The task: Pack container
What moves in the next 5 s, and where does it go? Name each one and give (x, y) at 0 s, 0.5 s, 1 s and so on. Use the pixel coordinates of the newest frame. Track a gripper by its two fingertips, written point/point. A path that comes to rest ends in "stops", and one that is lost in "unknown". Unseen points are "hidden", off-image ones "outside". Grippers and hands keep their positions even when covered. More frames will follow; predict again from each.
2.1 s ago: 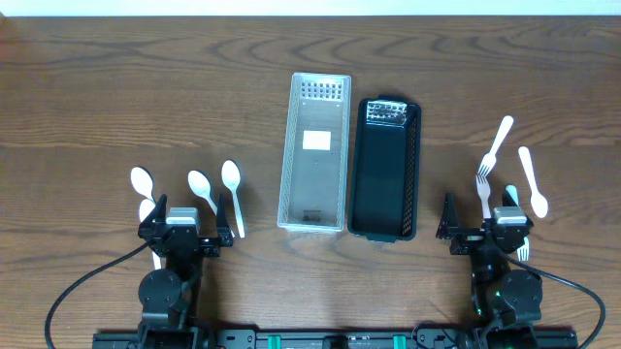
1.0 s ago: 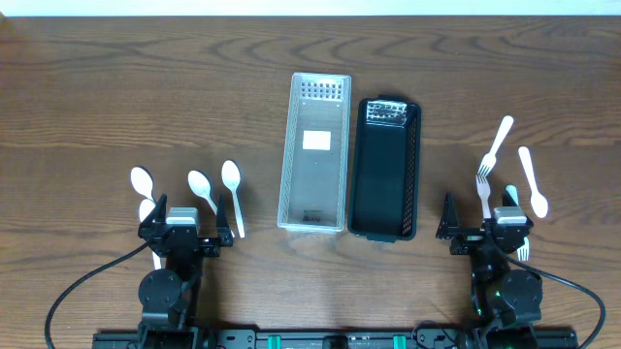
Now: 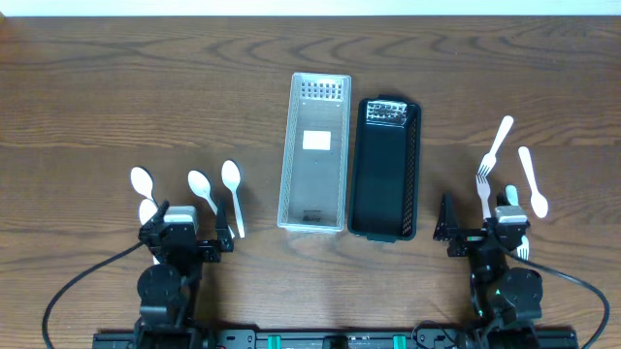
left gripper: (165, 202)/(220, 202) (162, 185)/(222, 183) (162, 175)/(225, 172) stops
right gripper: (446, 194)/(502, 194) (449, 165)/(513, 167) (444, 147)/(505, 150) (428, 145)/(479, 146) (426, 138)/(483, 144) (474, 130)/(533, 152) (484, 138)/(536, 166) (477, 146)/(523, 170) (479, 151)/(511, 168) (484, 154)/(501, 162) (484, 154)/(495, 160)

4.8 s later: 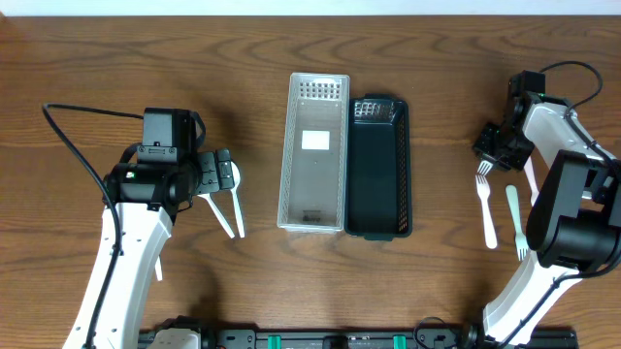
white plastic fork: (496, 145) (491, 146) (438, 152) (378, 159) (371, 165) stops
right gripper: (486, 154)/(498, 160) (481, 154)/(492, 159) (431, 163)/(442, 165) (375, 173)/(385, 172) (375, 159)/(415, 157) (458, 142)/(522, 145) (473, 169)/(536, 171) (461, 180)/(524, 183) (460, 180)/(519, 183) (463, 179)/(509, 182) (470, 179)/(491, 180)

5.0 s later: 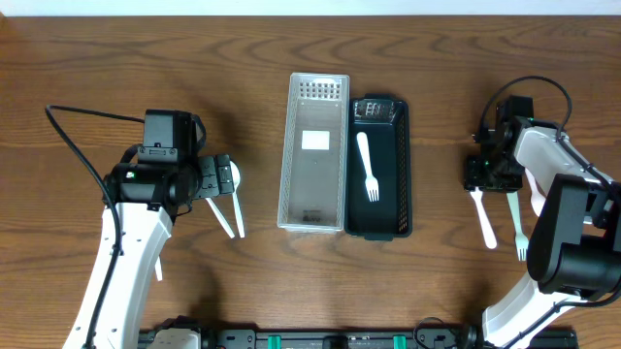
white plastic fork: (481, 211) (481, 212) (480, 208) (445, 177) (377, 166) (368, 185) (360, 190) stops
right gripper: (470, 179)/(491, 180) (473, 180)/(486, 180) (475, 173)/(485, 173) (441, 141)/(450, 141) (369, 134)/(380, 133) (358, 152)/(373, 149) (363, 148)/(401, 146) (436, 140)/(487, 148) (509, 133)/(572, 150) (470, 214)/(537, 240) (485, 204)/(548, 222)

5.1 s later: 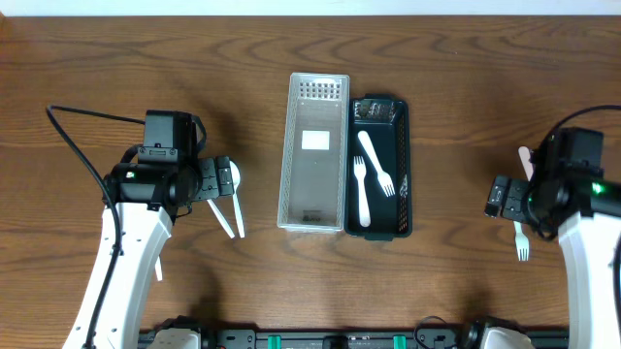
mint green plastic fork: (517, 223) (517, 223) (517, 223) (516, 223) (514, 223) (508, 221) (506, 220) (505, 219) (505, 215) (478, 119) (387, 135)
right gripper: (491, 198)/(553, 213) (493, 205)/(557, 214) (490, 220)/(552, 229) (491, 225)/(546, 233) (493, 227)/(540, 234) (498, 227)/(520, 231) (500, 227)/(511, 229) (499, 225)/(510, 227) (497, 221)/(507, 224) (471, 138)/(481, 140) (383, 147)/(394, 146)

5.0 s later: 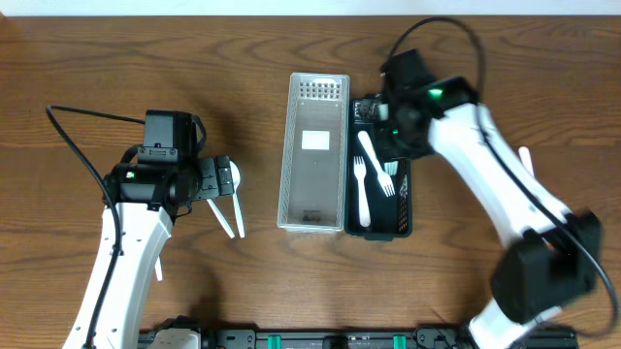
mint green plastic fork: (387, 135) (376, 153) (383, 156) (390, 158) stops
pinkish white plastic spoon: (533, 182) (533, 182) (533, 182) (533, 182) (533, 182) (533, 182) (532, 182) (531, 182) (528, 175) (519, 146) (429, 99)
right gripper: (383, 147)/(394, 146) (373, 161)/(385, 159) (456, 141)/(497, 144) (534, 130)/(602, 136) (525, 178)/(590, 186) (515, 188)/(576, 198) (517, 190)/(568, 197) (523, 192)/(548, 195) (524, 186)/(535, 187) (514, 159)/(525, 160) (427, 126)/(438, 125)

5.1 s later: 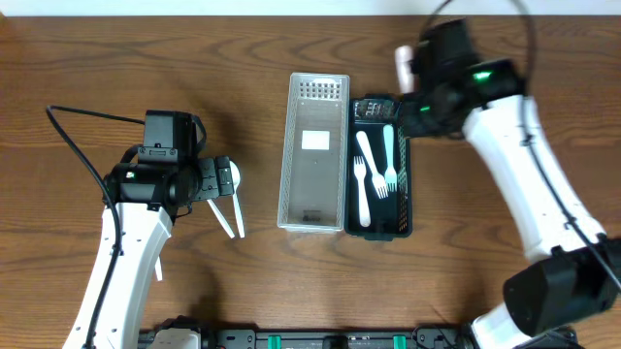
pinkish white plastic spoon: (408, 89) (376, 137) (364, 159) (364, 164) stops
white plastic spoon: (211, 203) (211, 203) (211, 203) (211, 203) (211, 203) (211, 203) (211, 203) (211, 203) (210, 205) (210, 213) (223, 180)
left gripper: (165, 181)/(229, 176) (165, 181)/(229, 176) (163, 184)/(227, 176) (160, 188)/(224, 176) (162, 196)/(224, 177) (173, 207)/(230, 182) (181, 207)/(225, 187) (190, 206)/(220, 192) (197, 207)/(216, 198) (200, 211)/(211, 206) (218, 181)/(228, 179)
right gripper: (406, 119)/(416, 118) (374, 157)/(386, 156) (402, 154)/(428, 158) (468, 122)/(520, 138) (505, 106)/(572, 129) (498, 114)/(568, 138) stops

